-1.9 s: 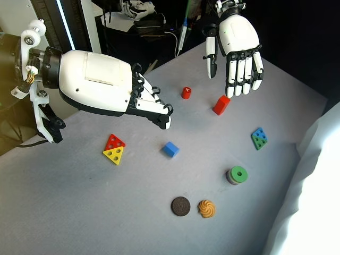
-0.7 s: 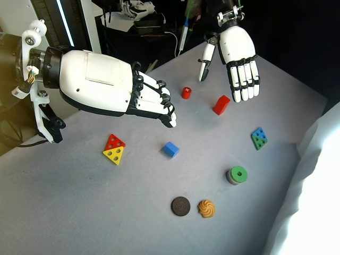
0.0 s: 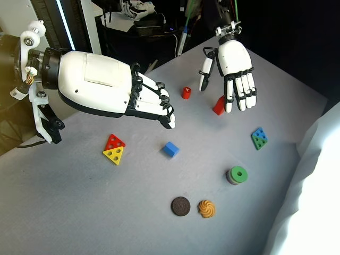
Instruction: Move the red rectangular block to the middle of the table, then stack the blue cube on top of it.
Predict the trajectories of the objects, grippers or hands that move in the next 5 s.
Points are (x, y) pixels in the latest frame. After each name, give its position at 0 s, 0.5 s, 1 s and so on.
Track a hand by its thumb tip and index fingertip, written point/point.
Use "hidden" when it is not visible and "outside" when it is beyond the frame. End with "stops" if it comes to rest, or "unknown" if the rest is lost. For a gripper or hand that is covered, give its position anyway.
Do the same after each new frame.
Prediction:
red rectangular block: (221, 105) (221, 105) (221, 105) (221, 105) (221, 105) (221, 105) (221, 105) (220, 104) (219, 103) (215, 105) (208, 108)
left robot hand: (128, 90)/(161, 99) (129, 90)/(162, 98) (129, 90)/(161, 99) (129, 90)/(161, 99) (129, 90)/(161, 99) (129, 90)/(162, 99) (129, 89)/(162, 99) (129, 89)/(162, 99) (129, 90)/(162, 99) (127, 94)/(158, 104) (124, 100)/(153, 111)
right robot hand: (201, 90)/(228, 111) (208, 95)/(235, 115) (208, 98)/(232, 117) (208, 100)/(232, 119) (208, 102)/(231, 120) (209, 103)/(230, 120) (210, 103)/(229, 119) (211, 103)/(226, 118) (212, 103)/(223, 114) (208, 105)/(218, 115) (201, 107)/(211, 118)

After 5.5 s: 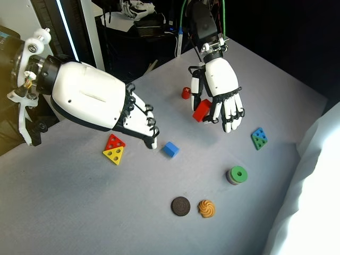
red rectangular block: (202, 110) (199, 113) (197, 116) (197, 118) (197, 119) stops
left robot hand: (120, 106)/(148, 119) (120, 113)/(146, 125) (123, 118)/(148, 131) (135, 120)/(165, 130) (143, 124)/(174, 136) (146, 130)/(177, 143) (147, 132)/(177, 145) (155, 136)/(183, 146) (164, 141)/(196, 154) (170, 145)/(203, 159) (167, 148)/(193, 161)
right robot hand: (194, 110)/(205, 121) (192, 113)/(202, 124) (190, 115)/(199, 127) (190, 117)/(200, 129) (190, 118)/(200, 130) (189, 119)/(200, 132) (186, 120)/(204, 136) (181, 116)/(214, 138) (185, 110)/(233, 132) (200, 103)/(252, 123) (212, 94)/(262, 110)

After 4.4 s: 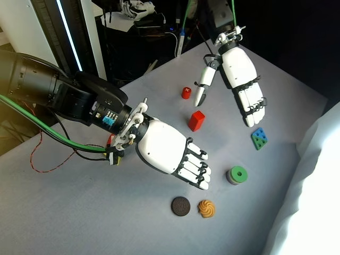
left robot hand: (171, 145)/(205, 158) (167, 148)/(194, 162) (166, 148)/(187, 158) (165, 148)/(181, 154) (165, 148)/(178, 152) (176, 141)/(189, 145) (196, 117)/(209, 118) (204, 104)/(217, 105) (203, 100)/(216, 101) (201, 100)/(214, 101) (199, 104)/(211, 105)
right robot hand: (197, 105)/(250, 125) (212, 96)/(262, 112) (212, 89)/(261, 102) (212, 88)/(260, 100) (212, 87)/(258, 98) (213, 86)/(259, 96) (214, 86)/(259, 96) (216, 86)/(260, 95) (218, 85)/(261, 94) stops

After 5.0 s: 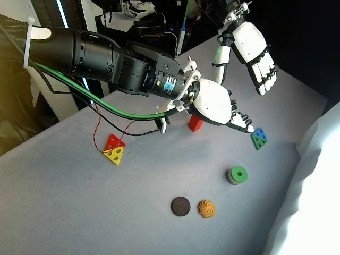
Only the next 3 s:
left robot hand: (199, 104)/(211, 105) (198, 106)/(210, 107) (196, 110)/(209, 111) (195, 109)/(212, 112) (186, 114)/(209, 118) (173, 123)/(201, 129) (160, 131)/(193, 140)

